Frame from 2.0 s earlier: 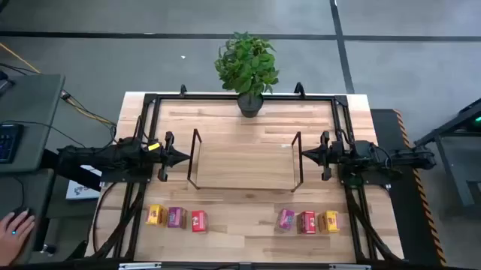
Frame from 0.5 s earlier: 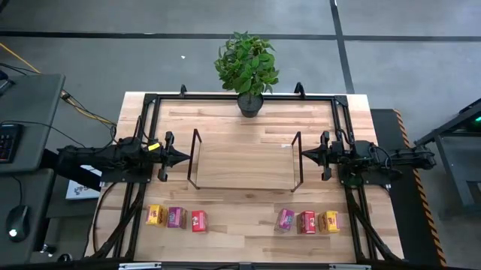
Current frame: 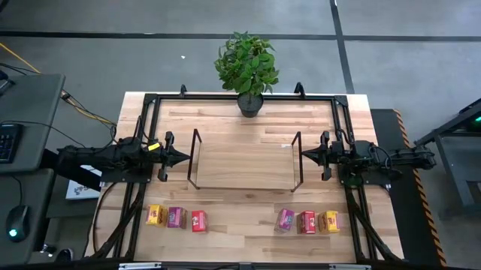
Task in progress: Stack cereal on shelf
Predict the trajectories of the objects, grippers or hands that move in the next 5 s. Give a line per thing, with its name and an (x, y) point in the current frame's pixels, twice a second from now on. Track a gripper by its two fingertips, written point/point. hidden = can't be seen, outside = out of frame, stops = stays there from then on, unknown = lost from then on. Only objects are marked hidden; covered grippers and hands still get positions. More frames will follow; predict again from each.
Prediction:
robot's right gripper: (302, 153)/(302, 153) (302, 153)/(302, 153) (302, 153)/(302, 153) (302, 153)/(302, 153) (302, 153)/(302, 153) (302, 153)/(302, 153) (302, 151)/(302, 151) (315, 133)/(315, 133) (318, 146)/(318, 146) (296, 149)/(298, 143) (327, 193)/(335, 188)

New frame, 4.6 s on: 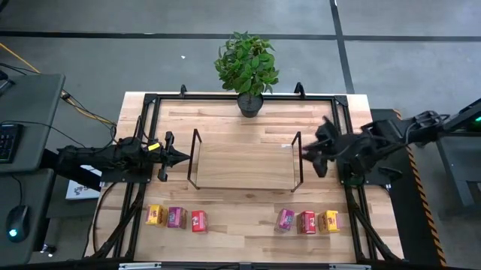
robot's right gripper: (300, 157)/(303, 151) (330, 199)/(339, 195) (330, 217)/(340, 213) (331, 225)/(341, 221) (334, 221)/(344, 218) (334, 222)/(344, 218) (330, 224)/(347, 217) (326, 221)/(344, 216) (325, 222)/(342, 217) (324, 223)/(340, 218) (330, 224)/(336, 222)

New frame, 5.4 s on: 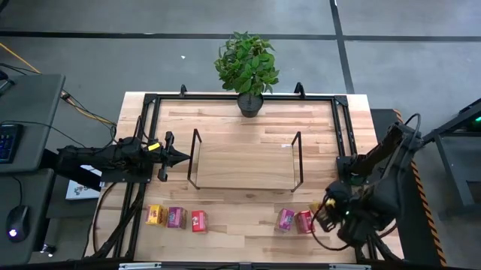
yellow cereal box: (322, 208) (293, 167) (282, 155) (278, 154) (274, 153) hidden (279, 150) stops
robot's right gripper: (326, 210)/(331, 207) (295, 169)/(299, 165) (286, 157)/(290, 155) (280, 158)/(285, 156) (276, 153)/(280, 152) (275, 156)/(284, 153) (277, 148)/(285, 146) stops

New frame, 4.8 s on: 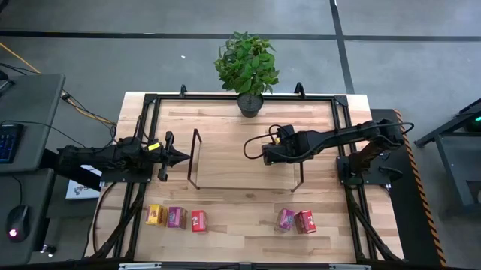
robot's right gripper: (274, 146)/(287, 143) (274, 150)/(288, 148) (275, 156)/(289, 153) (277, 162)/(291, 158) (278, 166)/(292, 162) (277, 171)/(291, 166) (269, 182)/(279, 173) (269, 179)/(279, 166) (289, 166)/(301, 153) (303, 151)/(314, 141) (274, 168)/(276, 151)

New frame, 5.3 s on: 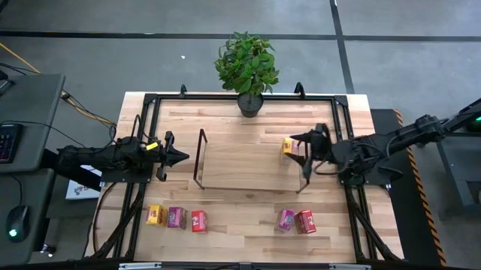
robot's left gripper: (189, 157)/(189, 157) (186, 154)/(186, 154) (183, 145)/(182, 150) (195, 152)/(192, 165) (169, 179)/(172, 191) (139, 205)/(147, 214) (141, 211)/(150, 219) (142, 210)/(152, 220) (145, 213)/(157, 222) (143, 211)/(156, 220) (143, 210)/(157, 218)
robot's right gripper: (285, 152)/(290, 137) (299, 137)/(305, 125) (298, 141)/(303, 128) (298, 141)/(303, 129) (296, 143)/(301, 131) (292, 146)/(298, 134) stops

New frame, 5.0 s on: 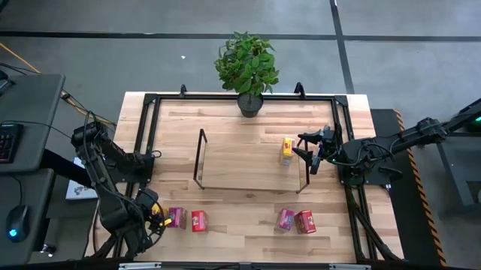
yellow cereal box: (156, 215) (156, 215) (156, 214) (156, 211) (163, 187) (188, 170) (213, 174) (233, 179) (231, 186) (230, 187) (230, 190)
robot's left gripper: (143, 210)/(157, 218) (147, 211)/(161, 218) (149, 210)/(160, 216) (150, 210)/(156, 213) (159, 180)/(164, 183) (182, 166)/(185, 170) (215, 166)/(218, 173) (228, 179)/(228, 187) (222, 179)/(223, 187) (222, 183)/(223, 191) (222, 189)/(222, 197)
robot's right gripper: (292, 148)/(297, 136) (292, 149)/(297, 136) (292, 149)/(297, 136) (292, 149)/(297, 136) (292, 149)/(297, 137) (287, 152)/(293, 140) (282, 166)/(282, 152) (263, 192)/(258, 174) (236, 196)/(236, 178) (231, 197)/(231, 179) (231, 193)/(232, 175)

